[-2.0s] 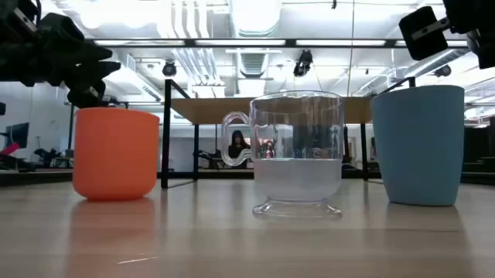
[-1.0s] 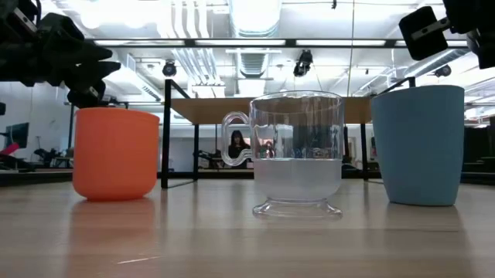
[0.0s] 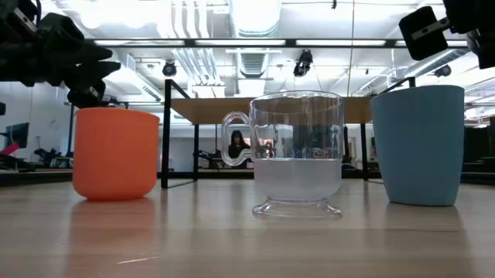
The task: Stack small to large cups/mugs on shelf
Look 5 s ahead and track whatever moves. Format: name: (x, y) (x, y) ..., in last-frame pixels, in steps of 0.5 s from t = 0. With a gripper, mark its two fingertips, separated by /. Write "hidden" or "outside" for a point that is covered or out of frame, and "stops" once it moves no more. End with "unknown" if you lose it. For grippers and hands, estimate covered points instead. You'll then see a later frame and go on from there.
blue-gray cup: (418, 144) (418, 144) (418, 144) (418, 144) (418, 144) (418, 144) (418, 144) (418, 144) (418, 144) (418, 144) (417, 131)
robot's left gripper: (114, 68)/(107, 59) (114, 68)/(107, 59) (114, 68)/(107, 59) (115, 67)/(107, 61) (115, 32)/(107, 24) (111, 2)/outside outside outside outside stops
robot's right gripper: outside outside outside outside/(371, 2) outside outside (384, 15)/(383, 23) (421, 72)/(415, 80) (407, 75)/(397, 87) (402, 108)/(392, 117) (404, 127)/(401, 129)

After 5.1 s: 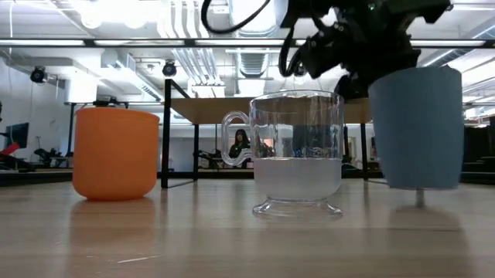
blue-gray cup: (417, 127) (397, 71) (344, 43) (334, 51) (338, 66) (350, 66) (351, 69) (343, 73) stops
robot's right gripper: (402, 121)/(401, 121) (388, 69)/(388, 69) (342, 32)/(342, 32) (331, 54)/(331, 54) (340, 63)/(340, 63) (352, 70)/(352, 70) (351, 70)/(351, 70) (348, 67)/(348, 69) (340, 57)/(341, 59) outside outside

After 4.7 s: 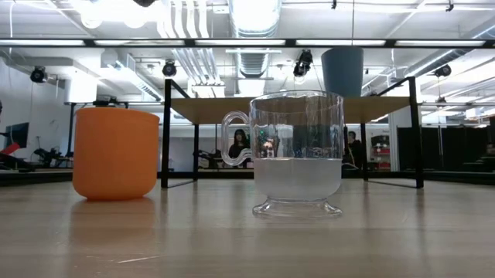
orange cup: (116, 154) (116, 154) (116, 154) (116, 154) (116, 154) (116, 154) (127, 139) (180, 68) (230, 13) (252, 39) (275, 66)
robot's left gripper: outside outside outside (153, 14)/outside (115, 71)/(110, 55) (112, 125)/(108, 114) (117, 130)/(114, 123) (174, 21)/(174, 21) outside (247, 34)/(247, 34) (274, 39)/(274, 39)
robot's right gripper: outside outside outside outside outside outside outside outside outside (341, 15)/(340, 18) (340, 11)/(339, 13)

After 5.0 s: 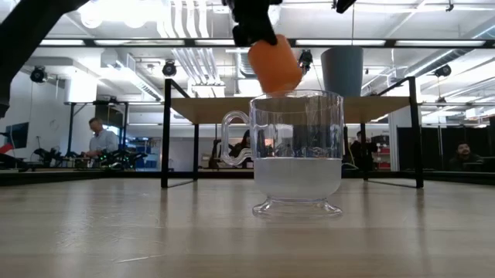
orange cup: (275, 66) (276, 72) (277, 77) stops
robot's left gripper: (274, 39)/(274, 39) (271, 53)/(271, 53) (277, 53)/(278, 48) outside outside outside (280, 17)/outside (262, 89)/(268, 76) (256, 100)/(262, 88) (275, 94)/(281, 79) (265, 111)/(270, 98)
robot's right gripper: (340, 11)/(339, 13) (340, 11)/(339, 13) (340, 11)/(340, 13) (340, 11)/(340, 13) (345, 3)/(345, 5) outside outside outside outside outside outside

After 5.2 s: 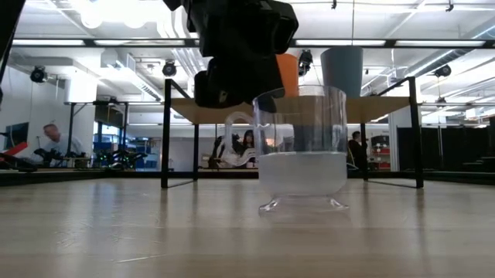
clear footed mug: (295, 149) (294, 153) (294, 153) (294, 153) (294, 153) (284, 151) (270, 123) (252, 55) (233, 21) (223, 69) (226, 78)
robot's left gripper: (270, 109)/(276, 96) (275, 106)/(281, 92) (286, 86)/(292, 72) (274, 109)/(278, 97) (270, 114)/(273, 104) (272, 117)/(276, 107) (273, 138)/(276, 132) (262, 22)/(262, 21) (224, 24)/(224, 24) (222, 73)/(222, 73) (225, 84)/(225, 84)

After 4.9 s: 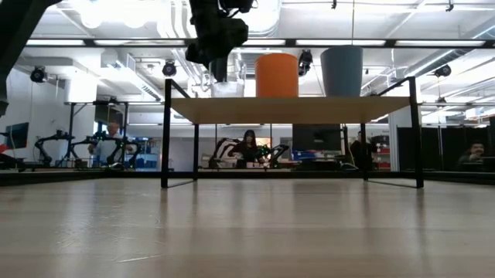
robot's left gripper: (225, 85)/(225, 85) (224, 85)/(226, 83) (225, 72)/(228, 69) (226, 22)/(228, 16) outside outside outside outside outside outside outside

